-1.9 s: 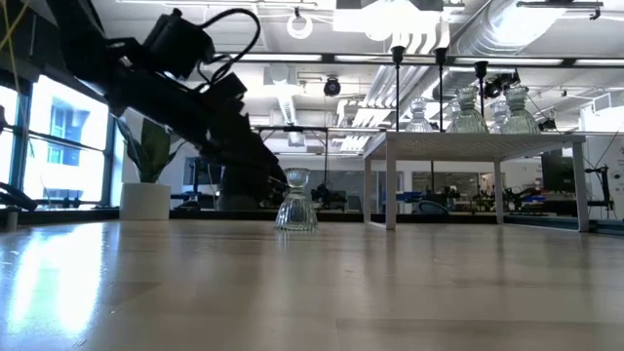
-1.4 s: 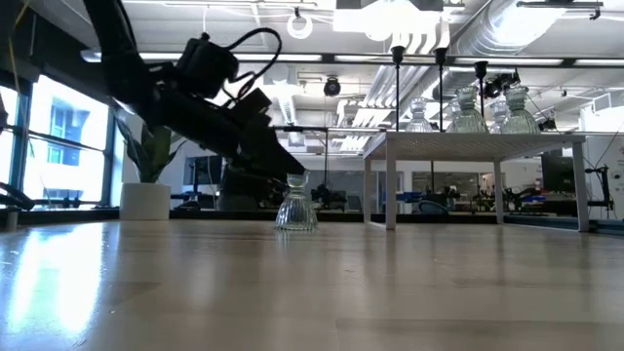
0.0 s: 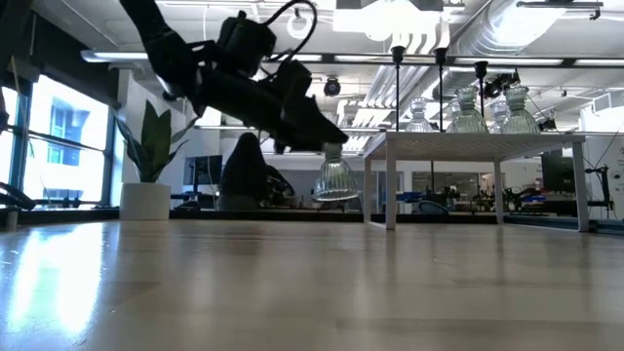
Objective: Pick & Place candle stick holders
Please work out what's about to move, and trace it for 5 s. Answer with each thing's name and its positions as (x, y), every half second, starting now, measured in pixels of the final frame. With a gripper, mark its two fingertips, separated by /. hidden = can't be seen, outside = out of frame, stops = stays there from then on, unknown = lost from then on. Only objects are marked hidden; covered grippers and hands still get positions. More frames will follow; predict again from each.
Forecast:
ribbed glass candlestick holder: (334, 171) (383, 191) (381, 200) (381, 200) (381, 200) (381, 200) (381, 200) (379, 200) (383, 124) (403, 104) (422, 106)
robot's left gripper: (337, 148)/(344, 141) (386, 168)/(394, 165) (386, 174)/(398, 169) (360, 112)/(362, 104) (275, 130)/(274, 129) (251, 135)/(251, 135) stops
robot's right gripper: outside outside outside (462, 81)/(462, 81) (423, 94)/(424, 98) (379, 130)/(398, 139) (360, 163)/(386, 166) (361, 176)/(376, 178) (365, 106)/(378, 116) (390, 71)/(403, 75) (414, 95)/(427, 96)

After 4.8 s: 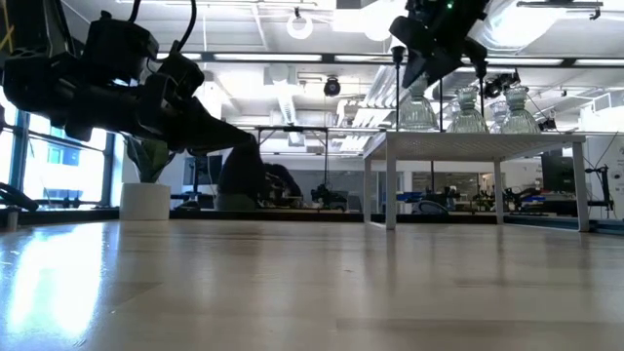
ribbed glass candlestick holder: (417, 103) (429, 110) stops
robot's left gripper: (250, 139)/(250, 139) (250, 139)/(250, 139) (250, 139)/(250, 139) (250, 139)/(250, 139) (243, 138)/(242, 138) (199, 114)/(198, 114) (165, 95)/(165, 94) stops
robot's right gripper: (404, 88)/(418, 90) (414, 98)/(429, 99) (413, 100)/(429, 101) (412, 89)/(431, 91) (413, 28)/(422, 33) (446, 14)/(445, 14) (498, 19)/(498, 19) (487, 69)/(487, 69) (476, 99)/(476, 99) stops

